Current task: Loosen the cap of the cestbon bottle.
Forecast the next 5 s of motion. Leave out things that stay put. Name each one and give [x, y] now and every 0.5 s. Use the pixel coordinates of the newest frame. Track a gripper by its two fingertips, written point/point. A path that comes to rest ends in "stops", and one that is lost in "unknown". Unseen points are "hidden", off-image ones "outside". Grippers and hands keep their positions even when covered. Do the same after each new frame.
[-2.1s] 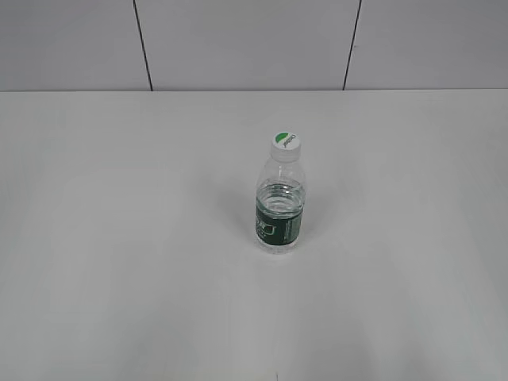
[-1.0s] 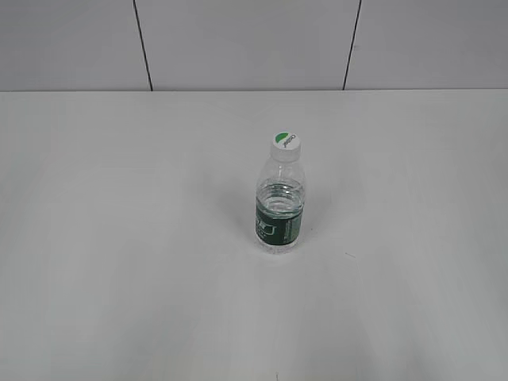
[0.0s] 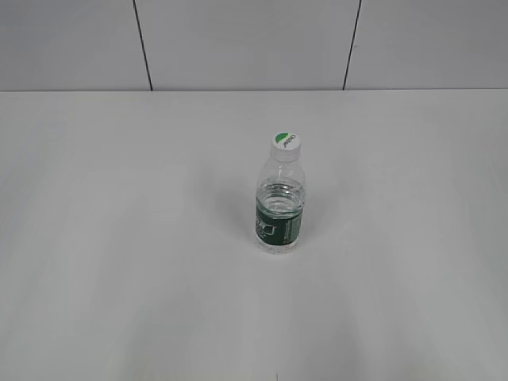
robot's left gripper: outside outside outside [114, 135]/[152, 155] [188, 228]/[207, 255] [215, 186]/[231, 215] [236, 172]/[248, 204] [248, 161]/[259, 195] [265, 170]/[279, 202] [272, 174]/[285, 207] [274, 188]/[287, 220]
robot's right gripper: outside outside outside outside outside [448, 119]/[476, 100] [378, 108]/[404, 88] [312, 95]/[339, 79] [283, 120]/[310, 102] [274, 121]/[301, 104] [268, 129]/[295, 113]

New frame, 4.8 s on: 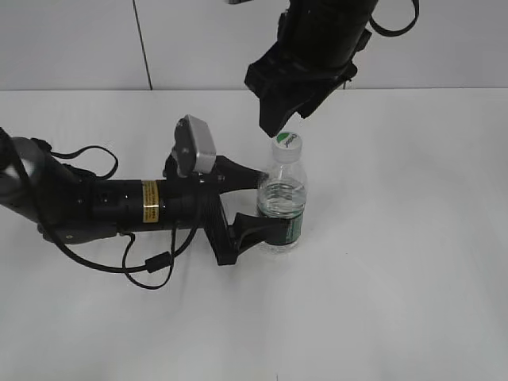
robot's left gripper: [272, 187]/[285, 219] [282, 198]/[295, 231] [281, 192]/[294, 221] [282, 196]/[293, 220] stops
robot's right gripper: [270, 128]/[297, 112] [268, 136]/[294, 121] [269, 137]/[296, 121] [268, 142]/[296, 128] [271, 144]/[300, 130] [276, 149]/[295, 140] [281, 153]/[290, 137] [293, 153]/[281, 135] [295, 153]/[280, 131] [281, 133]/[281, 95] [268, 116]/[312, 105]

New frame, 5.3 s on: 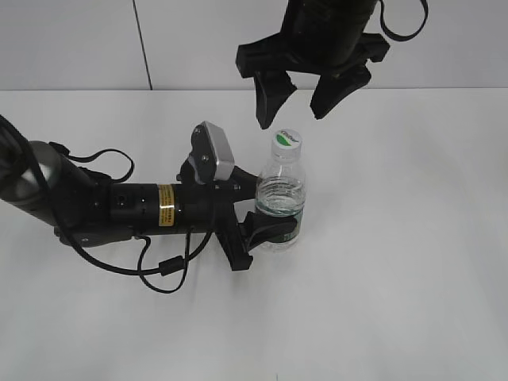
robot's right gripper: [266, 122]/[311, 113] [268, 148]/[312, 138] [276, 149]/[302, 144] [283, 154]/[294, 139] [296, 153]/[284, 134] [297, 154]/[283, 133] [298, 145]/[283, 114] [270, 115]/[304, 105] [273, 126]/[310, 119] [270, 134]/[306, 128] [268, 145]/[297, 140]

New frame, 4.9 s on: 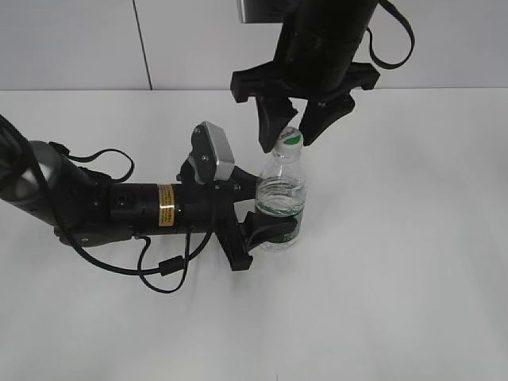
clear water bottle with green label: [280, 196] [280, 196] [280, 196] [280, 196] [280, 196] [280, 196] [280, 196] [279, 191] [275, 181] [274, 175] [274, 175]
white and green bottle cap: [288, 141] [288, 140] [288, 139] [288, 139] [302, 119] [331, 114] [396, 152] [424, 182] [408, 201] [397, 215] [386, 220]
robot's left gripper: [284, 197]/[294, 222] [284, 197]/[294, 222] [284, 197]/[294, 222] [284, 198]/[294, 222] [285, 199]/[294, 224] [284, 199]/[294, 224] [284, 198]/[294, 223] [284, 197]/[294, 222] [278, 179]/[290, 202] [277, 172]/[291, 195] [277, 172]/[291, 194]
robot's right gripper: [266, 145]/[299, 140] [274, 147]/[293, 137] [287, 150]/[284, 130] [293, 149]/[283, 129] [297, 125]/[291, 104] [324, 115]/[328, 96] [402, 165]/[409, 150] [412, 181]/[432, 175] [394, 205]/[414, 202] [386, 216]/[405, 214] [372, 216]/[405, 213]

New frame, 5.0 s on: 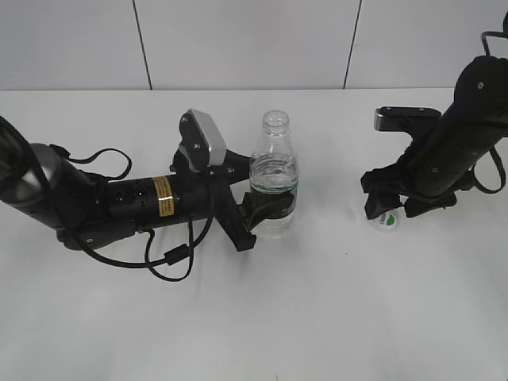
robot's left gripper: [277, 172]/[291, 195] [276, 169]/[293, 198] [257, 176]/[271, 205] [215, 166]/[227, 195] [147, 135]/[165, 161] [51, 138]/[81, 157] [17, 147]/[52, 157] outside/[11, 168] outside outside outside
robot's right gripper: [372, 216]/[405, 213] [372, 216]/[406, 213] [375, 204]/[409, 199] [380, 180]/[415, 175] [394, 137]/[431, 127] [422, 93]/[460, 80] [487, 97]/outside outside outside outside outside

